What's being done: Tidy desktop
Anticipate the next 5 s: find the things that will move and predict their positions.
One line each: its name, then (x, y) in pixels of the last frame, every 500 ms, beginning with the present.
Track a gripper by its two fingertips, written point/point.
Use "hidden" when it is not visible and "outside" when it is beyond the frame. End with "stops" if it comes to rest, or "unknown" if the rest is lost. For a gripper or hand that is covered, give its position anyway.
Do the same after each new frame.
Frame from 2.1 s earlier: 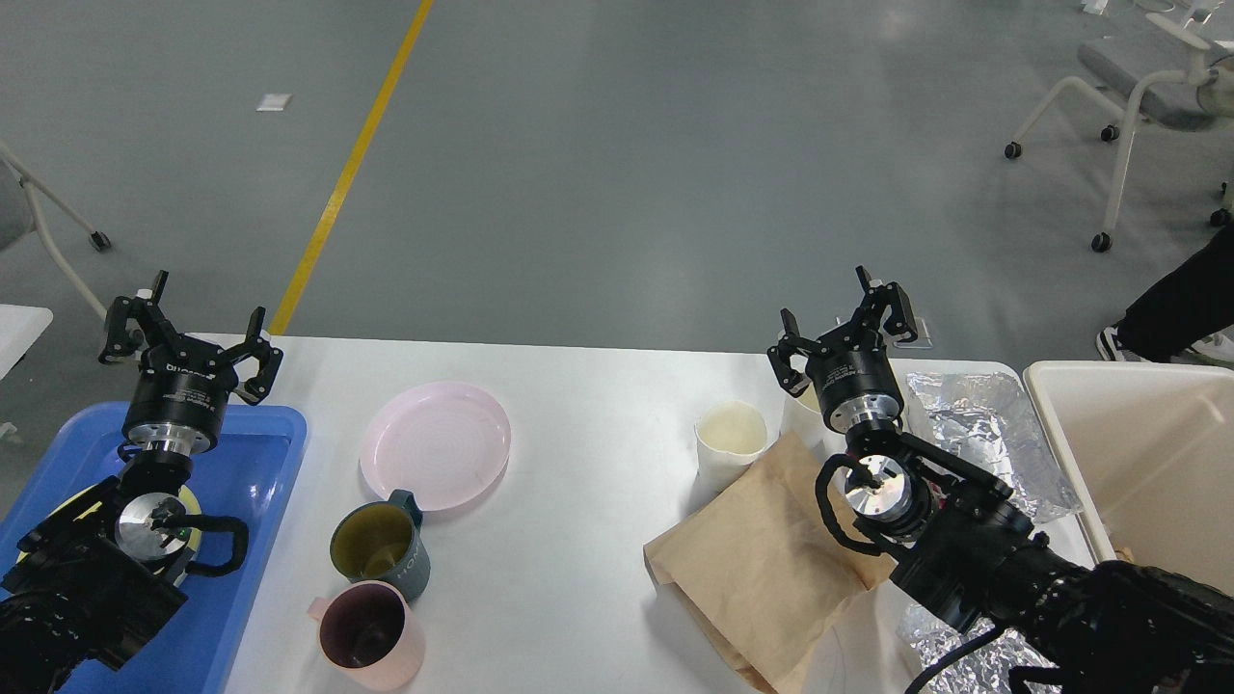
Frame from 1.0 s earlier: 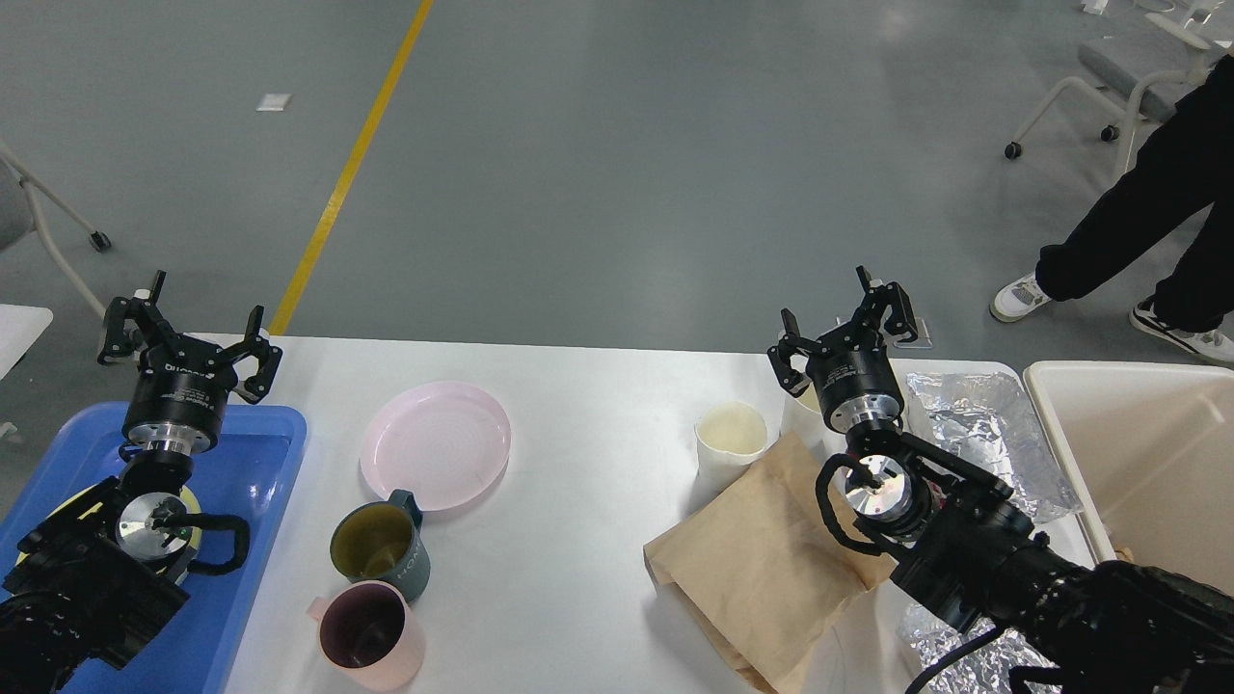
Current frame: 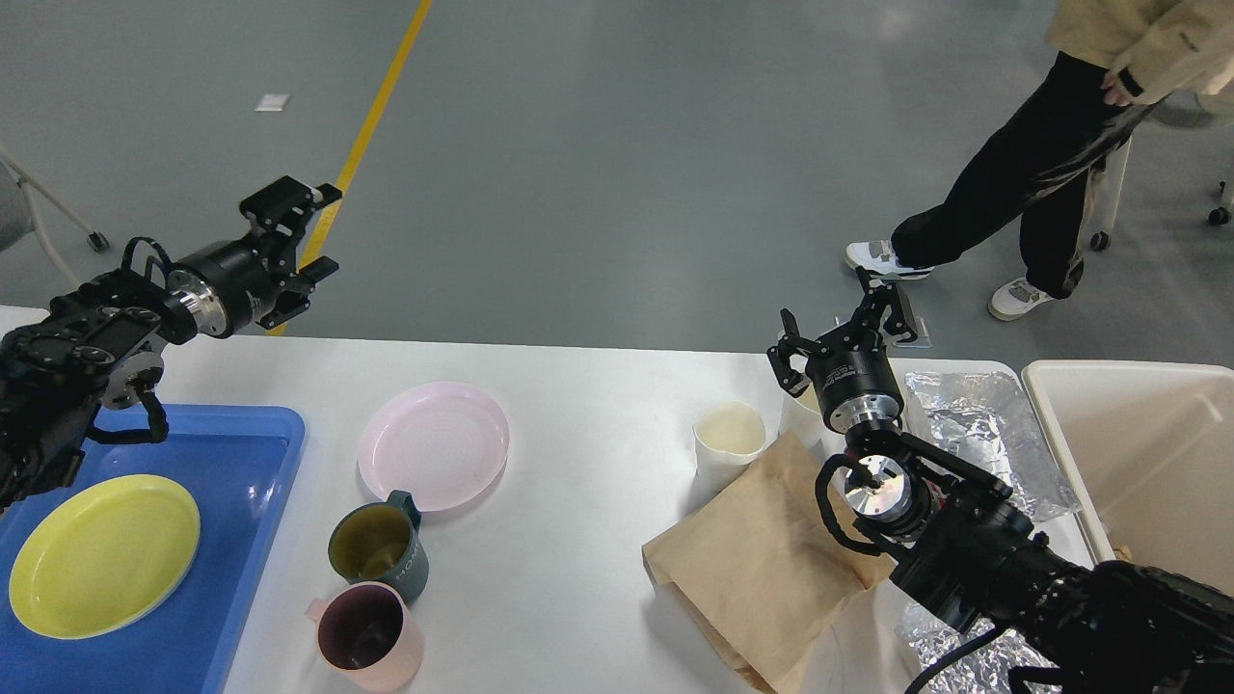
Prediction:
robot's left gripper: (332, 190)/(327, 255) (480, 281)/(416, 291) (477, 398)/(403, 403) (444, 508)/(366, 541) (443, 495)/(365, 527) (446, 495)/(368, 527) (445, 499)/(368, 531) (439, 548)/(357, 584) (376, 562)/(291, 581) (381, 524)/(301, 534) (400, 546)/(321, 558)

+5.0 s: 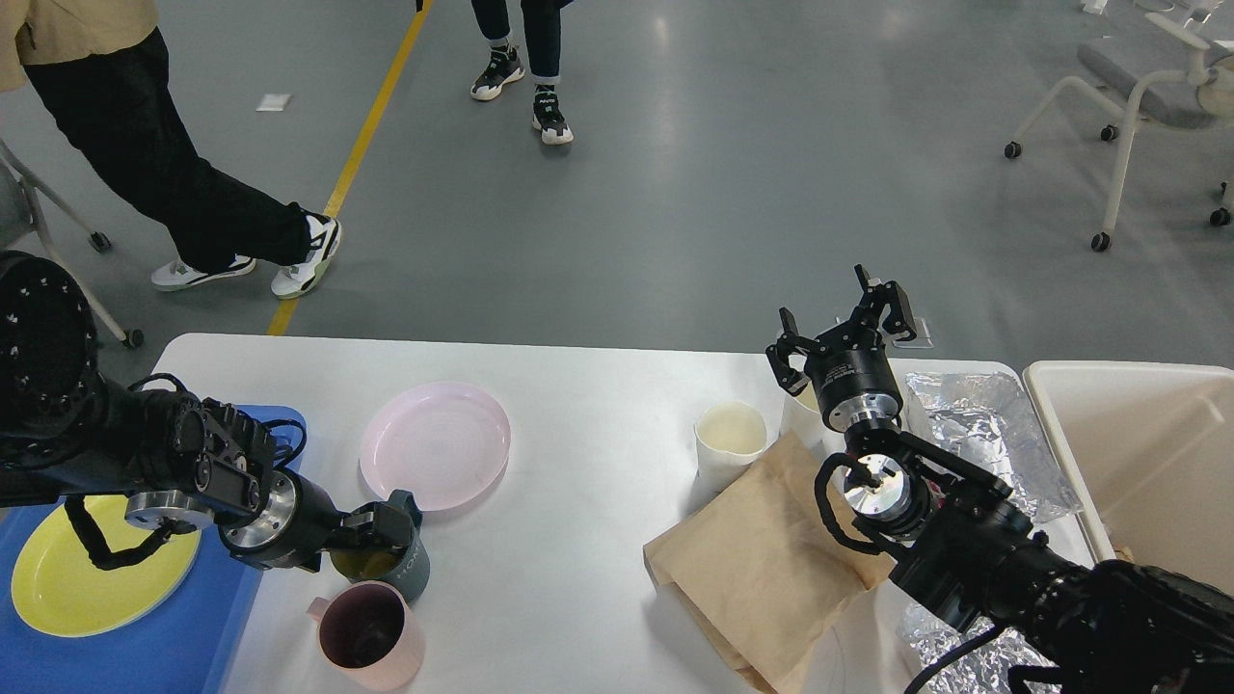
dark green mug: (382, 547) (382, 547) (382, 547) (382, 547) (382, 547) (382, 547) (380, 547) (364, 532) (250, 475) (31, 387) hidden
robot's left gripper: (400, 546)/(321, 558) (392, 545)/(314, 556) (385, 549)/(306, 561) (381, 546)/(302, 558) (378, 554)/(300, 566) (383, 549)/(313, 561) (361, 559)/(348, 562) (345, 549)/(345, 549) (251, 500)/(251, 500) outside outside

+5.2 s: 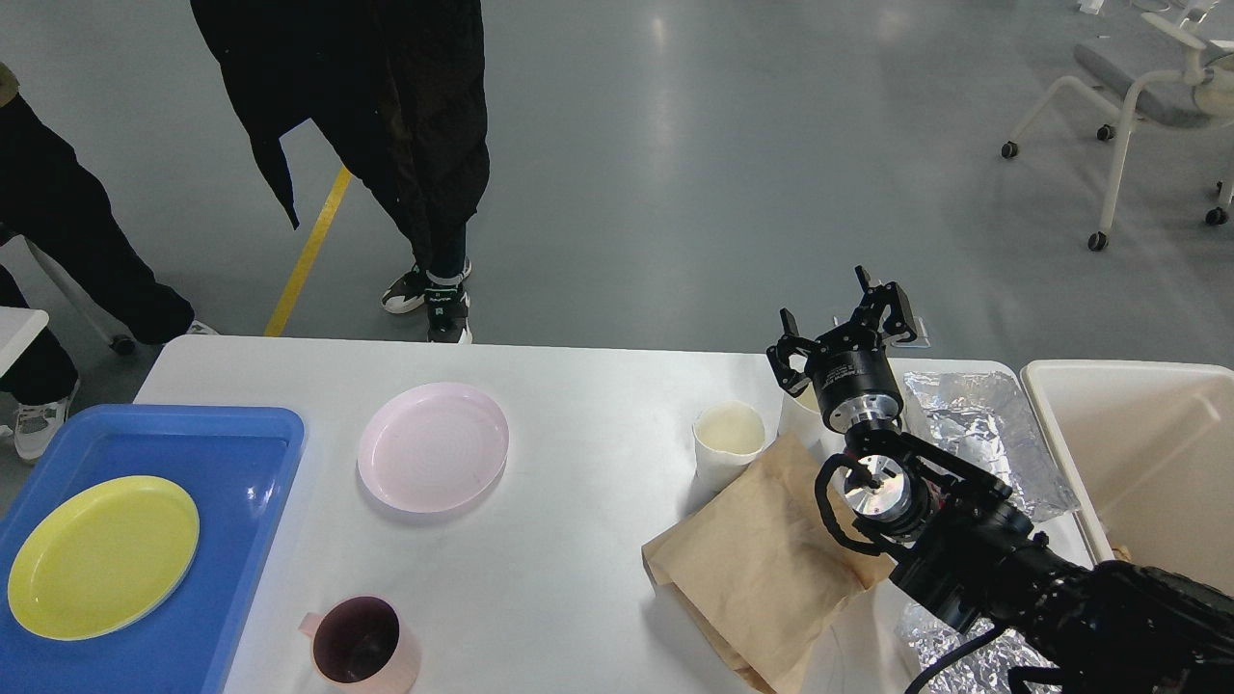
robot's left gripper: outside outside outside outside outside outside outside outside (201, 391)/(108, 415) (344, 462)/(260, 461) (352, 550)/(268, 536)

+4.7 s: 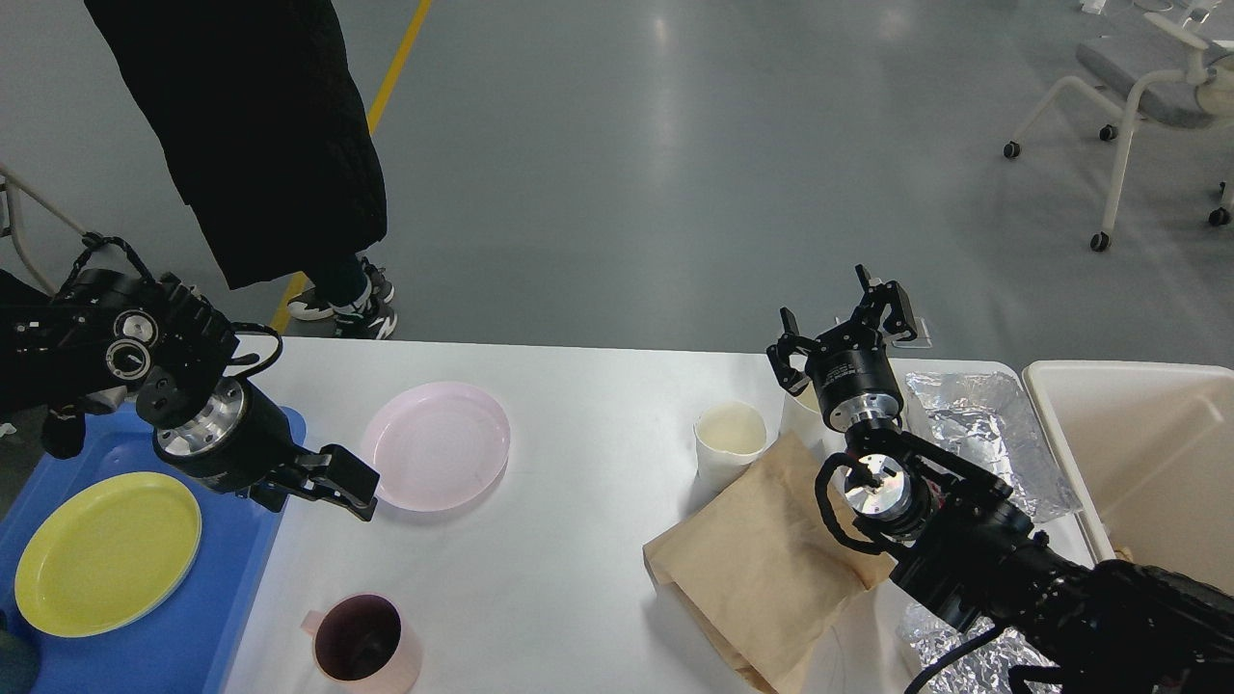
pink mug: (364, 646) (364, 646) (364, 646) (364, 646) (364, 646) (364, 646) (321, 589) (268, 520) (199, 559) (114, 660) (87, 660)
robot's left gripper: (368, 501)/(285, 493) (340, 576)/(256, 561) (380, 572)/(300, 561) (369, 600)/(288, 587) (363, 615)/(282, 602) (354, 631)/(300, 623) (328, 640)/(327, 640) (290, 603)/(289, 602) (174, 514)/(172, 514) (44, 683)/(39, 683) (42, 676)/(28, 676)

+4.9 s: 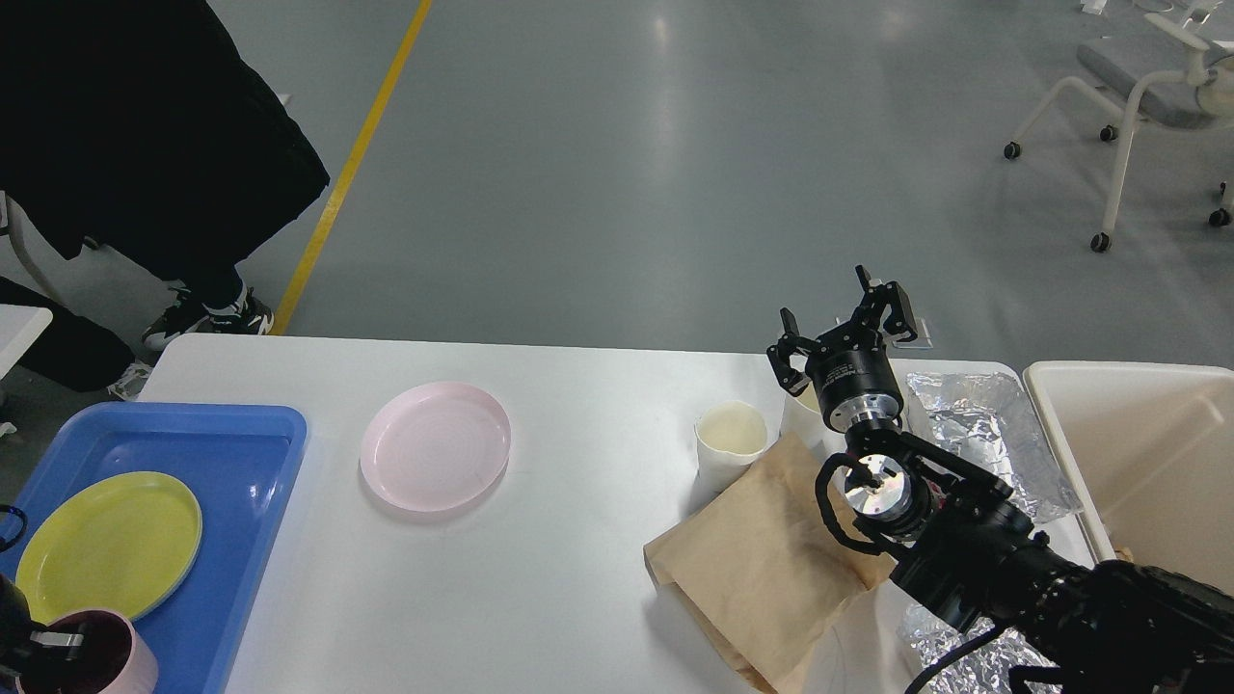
pink plate: (436, 445) (436, 445) (436, 445) (436, 445) (436, 445) (436, 445) (436, 445) (434, 447) (432, 454) (380, 437) (166, 440)
robot's left gripper: (35, 673)/(27, 673) (76, 656)/outside (96, 632)/outside (234, 452)/(151, 489) (325, 446)/(267, 499) (378, 459)/(332, 505) (384, 484)/(359, 510) (370, 487)/(365, 492) (367, 494)/(367, 494) (331, 477)/(331, 477) outside

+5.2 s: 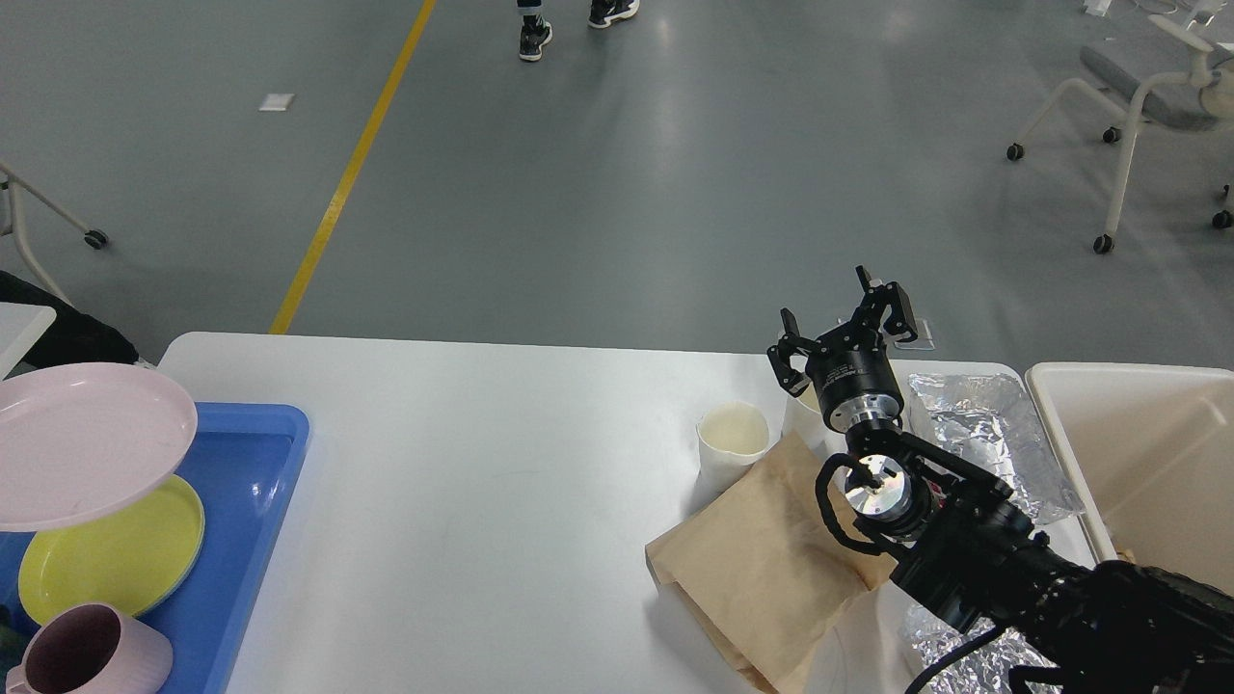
pink plate: (81, 445) (94, 455) (105, 538) (108, 547) stops
robot's left gripper: outside outside outside (17, 532)/outside (119, 384)/(59, 459) (275, 299)/(245, 378) (296, 241)/(312, 323) (298, 210)/(352, 279) (385, 302)/(446, 353) (330, 297)/(405, 335) (317, 296)/(393, 334)

